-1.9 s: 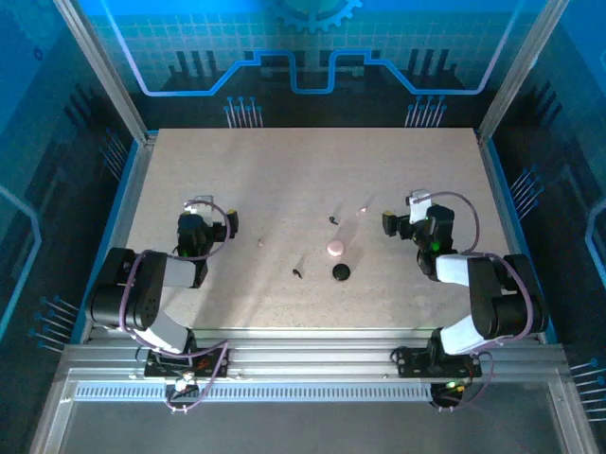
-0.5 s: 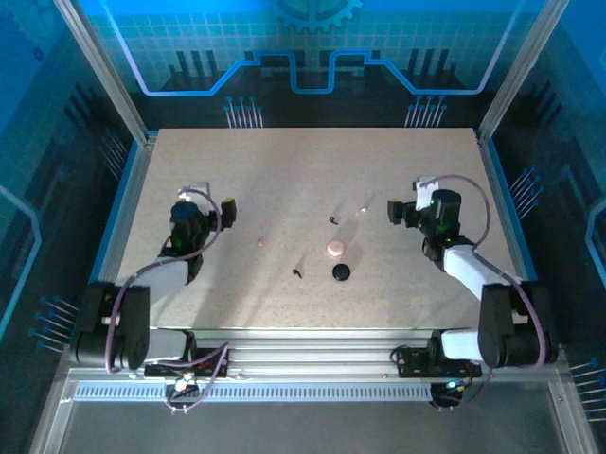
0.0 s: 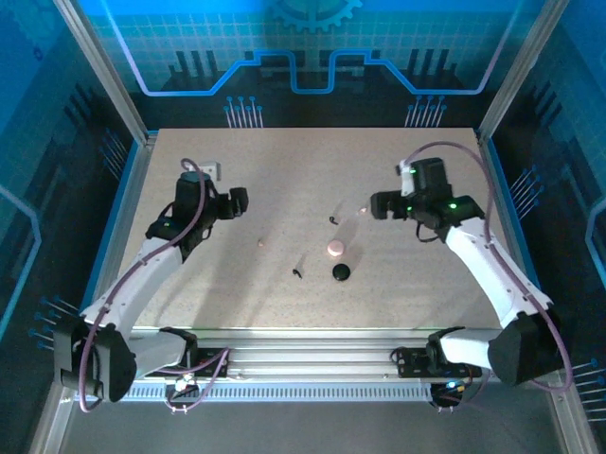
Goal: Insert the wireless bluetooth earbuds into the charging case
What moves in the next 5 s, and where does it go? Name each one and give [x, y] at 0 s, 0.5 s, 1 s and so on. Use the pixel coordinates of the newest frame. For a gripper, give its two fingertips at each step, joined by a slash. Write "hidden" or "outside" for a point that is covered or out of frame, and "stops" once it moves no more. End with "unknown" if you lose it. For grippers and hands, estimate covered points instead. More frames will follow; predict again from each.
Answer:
black round charging case: [341, 272] [341, 272] [341, 272] [342, 272] [342, 272] [342, 265] [341, 246] [340, 227] [331, 222] [323, 228] [320, 227]
robot's left gripper: [211, 195]/[240, 193] [219, 252]/[244, 243] [222, 254]/[246, 244] [223, 257]/[247, 247] [225, 258]/[249, 249] [229, 254]/[252, 244] [261, 225]/[280, 227] [292, 227]/[301, 240] [311, 231]/[319, 245] [316, 221]/[326, 236] [317, 220]/[324, 229]
robot's right gripper: [378, 203]/[412, 200] [340, 274]/[366, 267] [330, 274]/[353, 270] [332, 275]/[354, 272] [333, 273]/[351, 271] [336, 273]/[351, 271] [342, 238]/[357, 240] [340, 220]/[350, 226] [324, 216]/[332, 223] [317, 223]/[324, 230] [315, 220]/[321, 227]

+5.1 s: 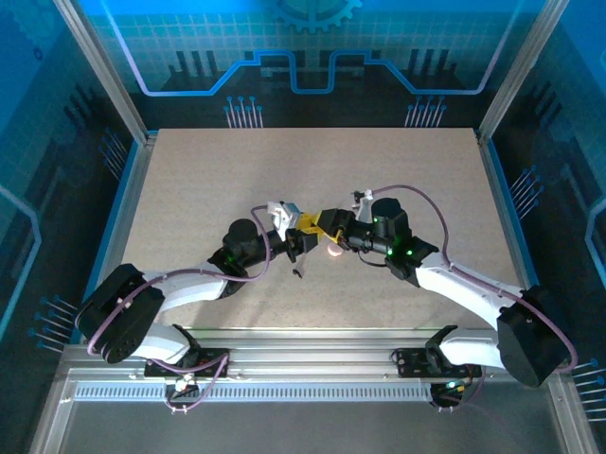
black round charging case: [320, 226] [321, 226] [324, 231] [329, 236] [329, 237] [327, 237] [329, 236] [325, 244] stops
robot's left gripper: [317, 220]/[323, 228] [320, 224]/[323, 229] [322, 229]/[324, 234] [328, 234]/[329, 240] [327, 234]/[328, 240] [325, 235]/[326, 241] [320, 230]/[322, 251] [317, 238]/[319, 257] [317, 241]/[319, 258] [318, 246]/[319, 255] [318, 247]/[319, 253]
robot's right gripper: [314, 219]/[321, 227] [313, 218]/[324, 227] [334, 219]/[344, 208] [339, 240]/[339, 218] [339, 242]/[337, 228] [334, 240]/[332, 233] [336, 237]/[336, 233] [333, 244]/[333, 240] [328, 248]/[327, 243] [328, 248]/[327, 243] [328, 251]/[325, 236]

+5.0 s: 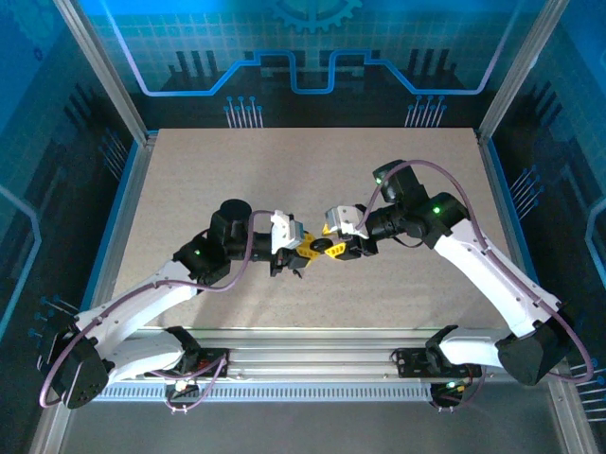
black round charging case: [321, 245] [321, 242] [321, 236] [319, 234] [299, 228] [265, 239] [241, 240] [238, 242] stops
robot's left gripper: [318, 247]/[319, 253] [318, 244]/[319, 250] [318, 242]/[319, 248] [316, 237]/[317, 243] [297, 235]/[299, 239] [264, 246]/[268, 248] [243, 248]/[247, 249] [238, 250]/[243, 251] stops
robot's right gripper: [327, 251]/[324, 236] [327, 244]/[325, 228] [329, 229]/[329, 213] [330, 226]/[333, 205] [329, 218]/[337, 198] [314, 244]/[325, 232] [295, 261]/[306, 253] [294, 269]/[305, 263] [293, 272]/[302, 267] [295, 273]/[302, 268] [298, 271]/[302, 268]

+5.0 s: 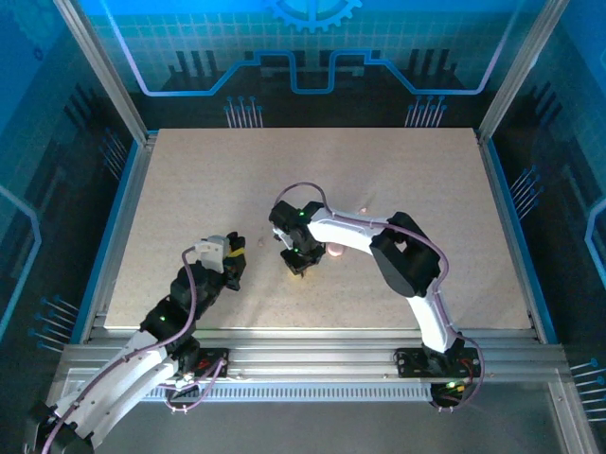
black round charging case: [236, 241] [249, 240] [263, 235] [279, 228] [295, 221] [301, 219] [301, 218] [300, 216] stops
black wireless earbud: [300, 273] hidden hidden hidden hidden hidden hidden hidden hidden [303, 211] [298, 212]
robot's left gripper: [237, 248]/[241, 250] [245, 248]/[250, 250] [270, 237]/[274, 239] [297, 227]/[300, 230] [302, 226]/[305, 229] [302, 225]/[305, 228] [302, 225]/[305, 228] [302, 224]/[305, 227] stops
robot's right gripper: [298, 271]/[302, 268] [300, 249]/[304, 247] [306, 222]/[310, 220] [305, 219]/[308, 216] [302, 212]/[305, 209] [303, 210]/[306, 207] [303, 208]/[306, 206] [304, 210]/[308, 207] [303, 211]/[306, 208] [307, 206]/[310, 203] [302, 205]/[305, 201]

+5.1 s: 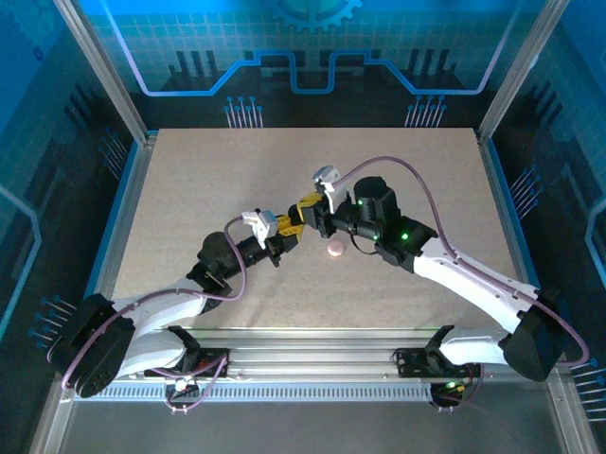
robot's right gripper: [300, 205]/[303, 202] [299, 208]/[303, 204] [297, 212]/[300, 209] [297, 216]/[302, 211] [294, 218]/[302, 208] [293, 213]/[305, 201] [310, 206]/[321, 199] [304, 208]/[327, 202] [299, 216]/[322, 210] [296, 219]/[320, 213] [292, 219]/[316, 212]

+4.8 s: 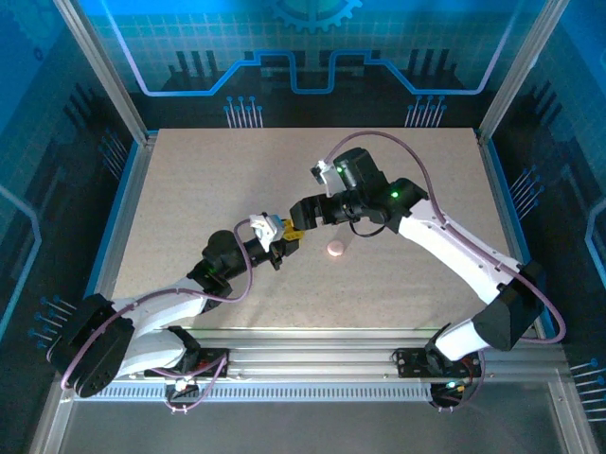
black round charging case: [300, 219] [300, 219] [300, 219] [300, 219] [299, 219] [286, 215] [269, 222] [263, 227] stops
black wireless earbud: hidden hidden hidden hidden [301, 221] [287, 218] [272, 224] [266, 229] stops
robot's left gripper: [300, 226]/[303, 230] [300, 226]/[303, 230] [300, 226]/[303, 231] [300, 226]/[303, 231] [298, 226]/[302, 230] [287, 222]/[290, 226] [268, 229]/[272, 232] [262, 235]/[266, 237] stops
robot's right gripper: [294, 218]/[318, 212] [293, 222]/[316, 216] [295, 219]/[316, 213] [300, 217]/[321, 211] [323, 208]/[342, 205] [327, 210]/[346, 210] [327, 213]/[343, 205] [327, 223]/[338, 213] [327, 221]/[335, 212] [327, 221]/[334, 215] [329, 223]/[334, 218]

